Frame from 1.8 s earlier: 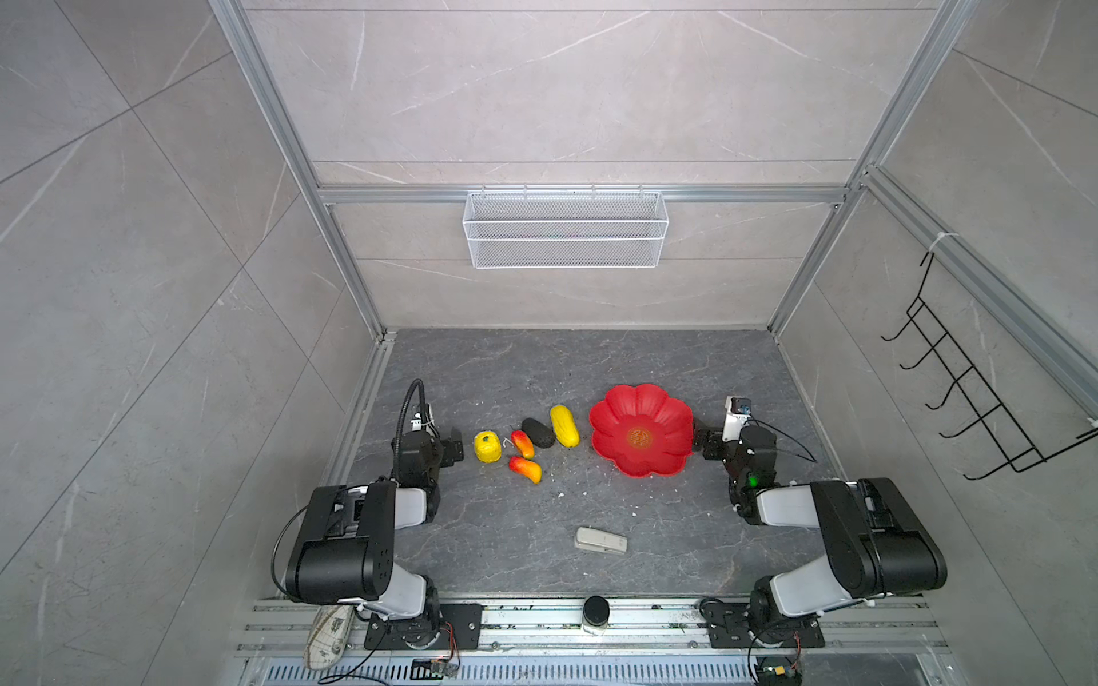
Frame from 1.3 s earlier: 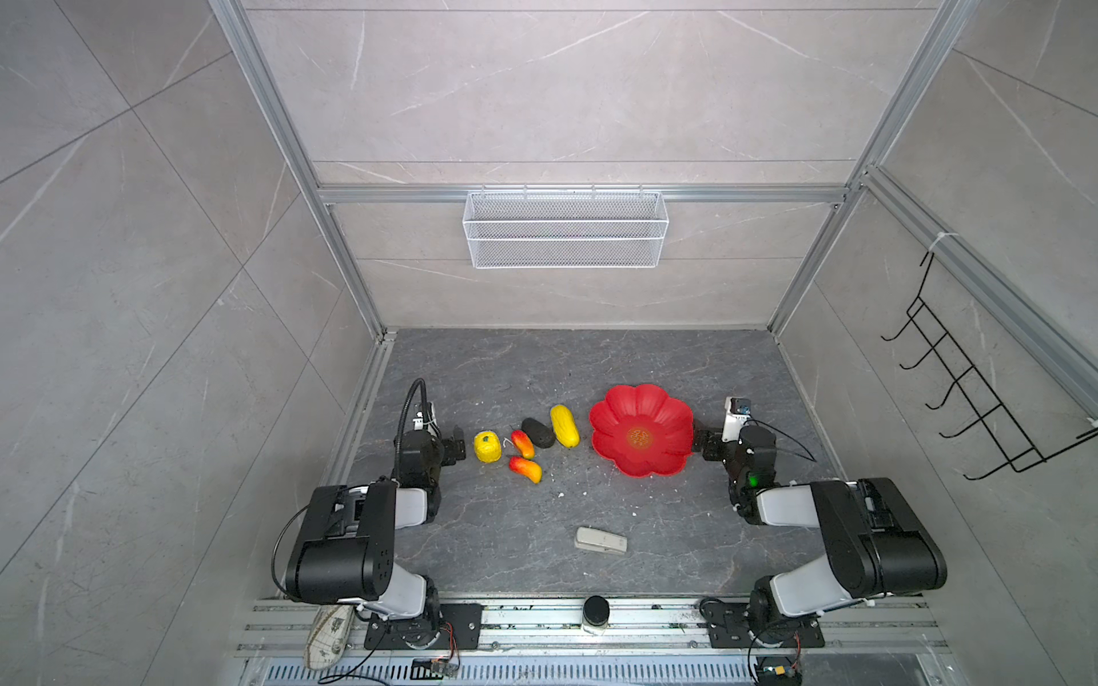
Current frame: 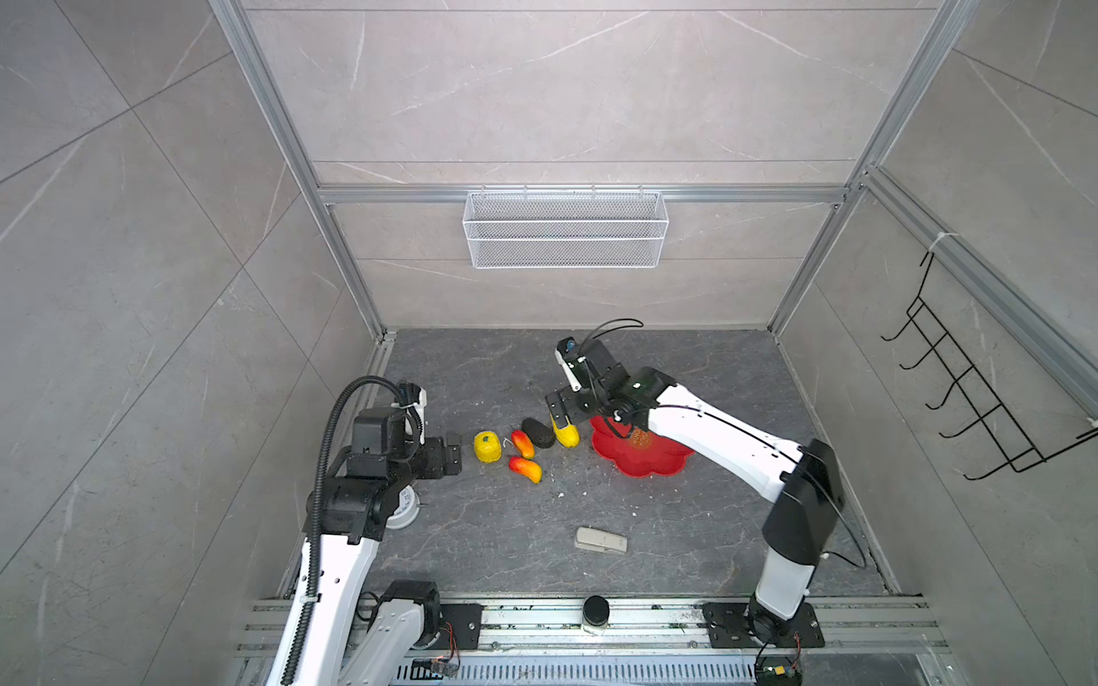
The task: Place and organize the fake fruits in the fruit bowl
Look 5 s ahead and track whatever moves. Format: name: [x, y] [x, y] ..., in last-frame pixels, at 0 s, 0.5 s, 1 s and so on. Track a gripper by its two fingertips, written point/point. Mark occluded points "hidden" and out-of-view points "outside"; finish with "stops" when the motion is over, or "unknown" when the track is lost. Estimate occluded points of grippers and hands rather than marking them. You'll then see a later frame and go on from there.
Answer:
long yellow fruit: [564, 425] [564, 425] [564, 425] [564, 420] [594, 404] [657, 404] [662, 432] [662, 431] [662, 430] hidden [662, 430]
right gripper: [558, 427]/[547, 400] [551, 422]/[542, 399] [552, 426]/[561, 411] [552, 423]/[572, 414] [585, 409]/[602, 397] [649, 408]/[662, 396] [652, 432]/[672, 427] [624, 425]/[633, 410] [567, 431]/[557, 407] [537, 447]/[526, 425] [542, 443]/[535, 420]

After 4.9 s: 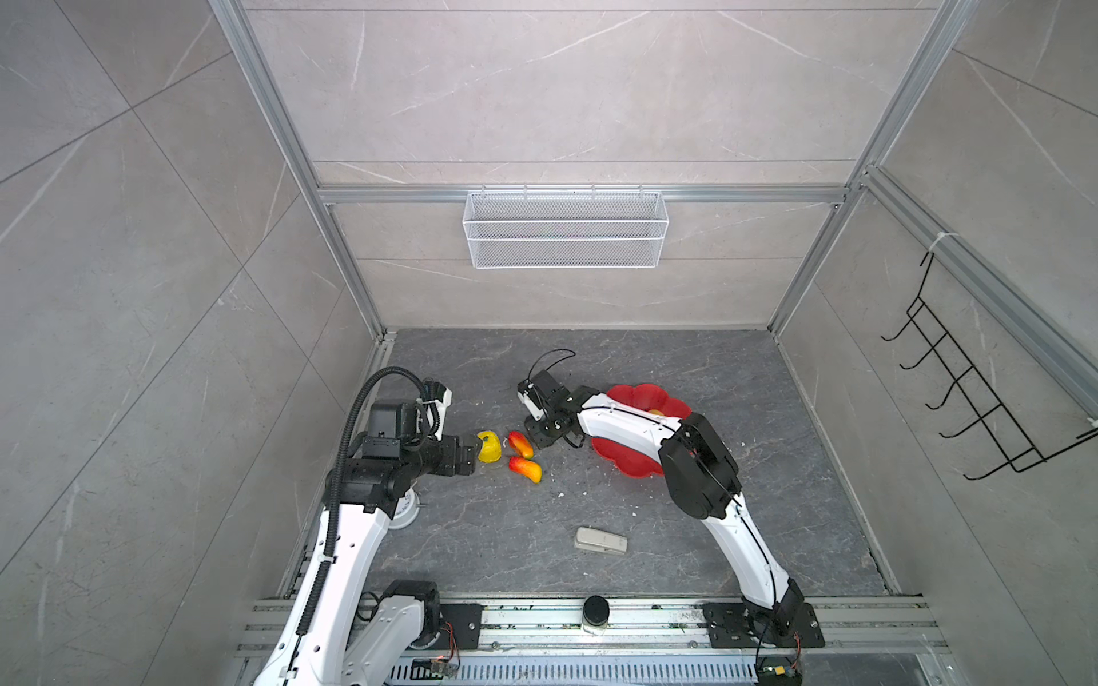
dark avocado: [537, 432] [576, 403] [621, 405] [633, 427] [640, 434] hidden hidden hidden hidden hidden hidden
right gripper: [537, 446]/[530, 424] [576, 422]/[568, 398] [619, 424]/[621, 404] [628, 441]/[639, 427] [623, 442]/[622, 421] [563, 451]/[554, 428] [519, 457]/[509, 436] stops

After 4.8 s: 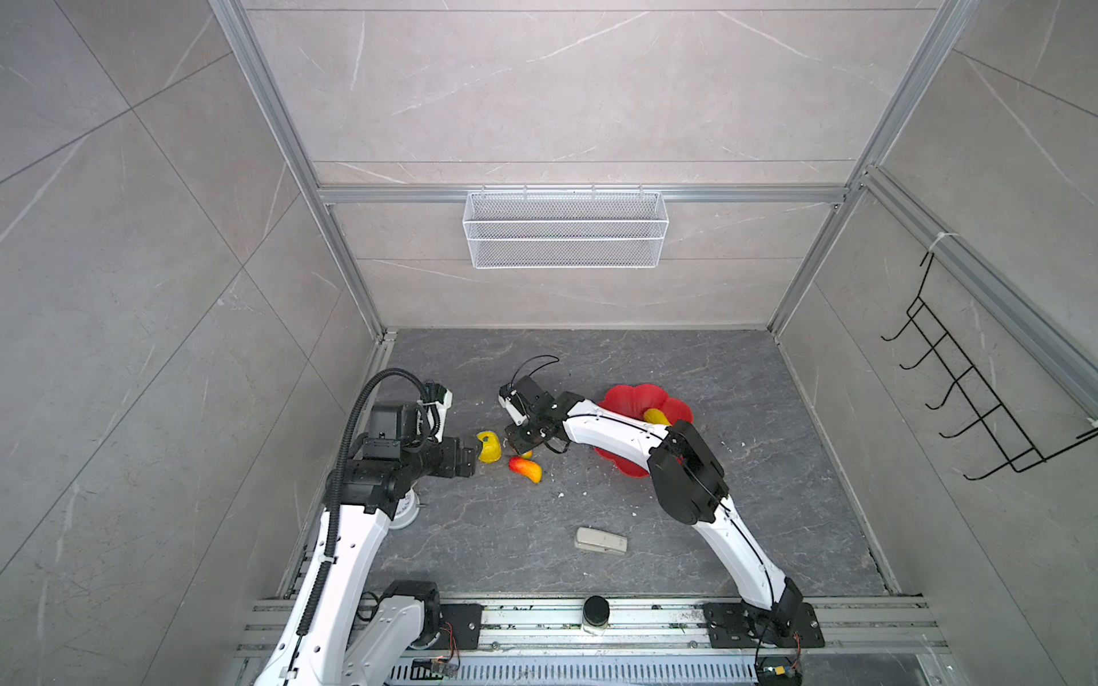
small red-orange mango: [520, 444] [550, 429] [613, 410] [620, 433] [619, 436] hidden [619, 436] stops
red-orange mango: [525, 468] [525, 468] [525, 468] [525, 468] [525, 468] [525, 468] hidden hidden hidden hidden [636, 416]
right gripper: [516, 451]/[516, 434] [546, 438]/[548, 420] [609, 421]/[614, 404] [613, 439]/[628, 431] [591, 446]/[601, 435] [532, 466]/[516, 444] [525, 484]/[511, 465] [528, 478]/[516, 461] [581, 457]/[584, 444] [624, 439]/[639, 430] [629, 422]/[632, 404]

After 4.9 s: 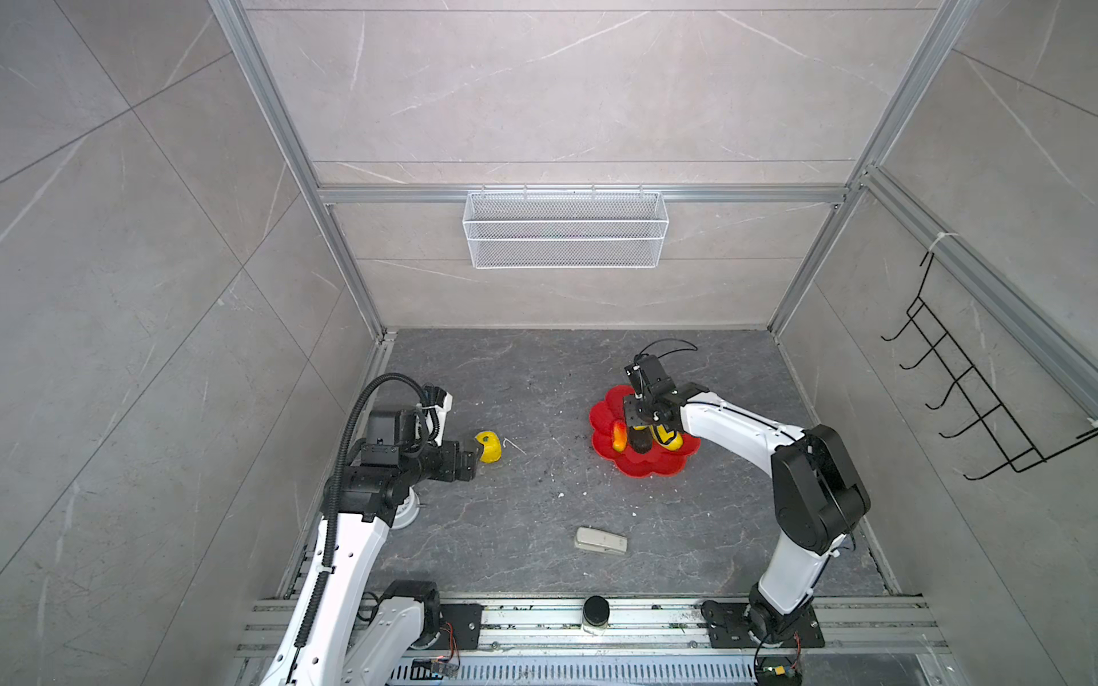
yellow apple: [487, 446] [487, 446] [487, 446] [487, 446] [487, 446] [492, 444] hidden hidden [664, 446] stops
right gripper: [630, 424]/[633, 405] [623, 415]/[626, 398] [596, 411]/[592, 389] [537, 438]/[526, 414] [489, 450]/[473, 429] [490, 457]/[476, 433] [561, 457]/[550, 432] [641, 456]/[635, 431] [657, 460]/[652, 434] stops

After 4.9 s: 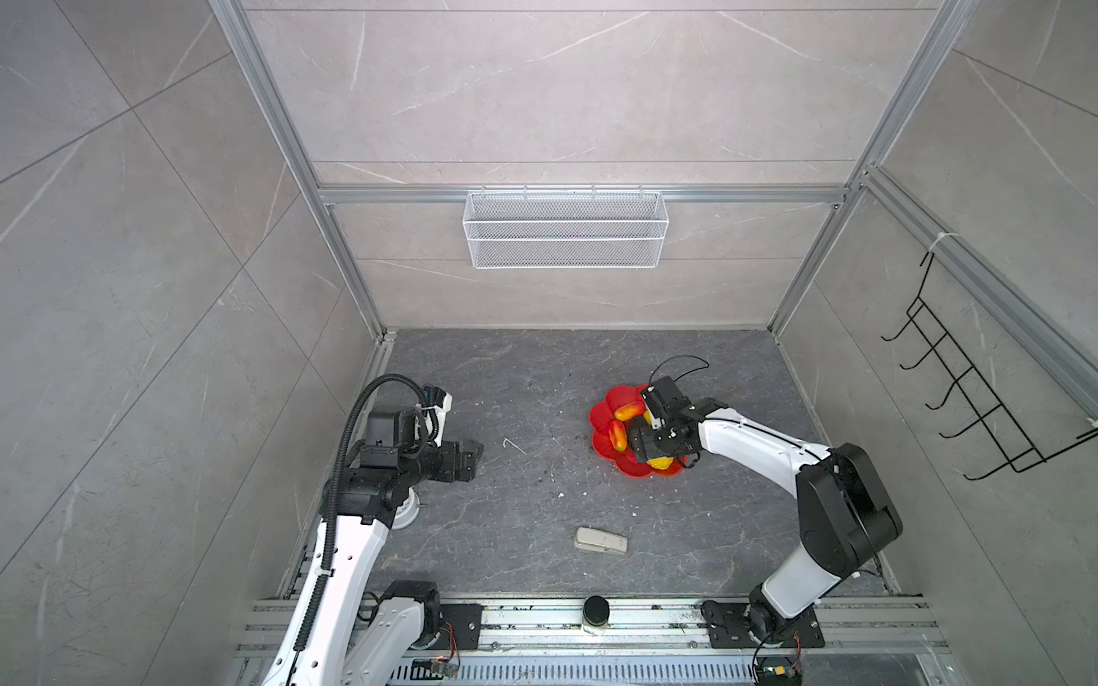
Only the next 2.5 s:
left gripper: [475, 454]/[474, 478] [467, 447]/[468, 469] [457, 442]/[461, 462] stops
right gripper: [642, 461]/[635, 436] [696, 442]/[700, 418] [720, 438]/[728, 416] [702, 447]/[707, 427] stops

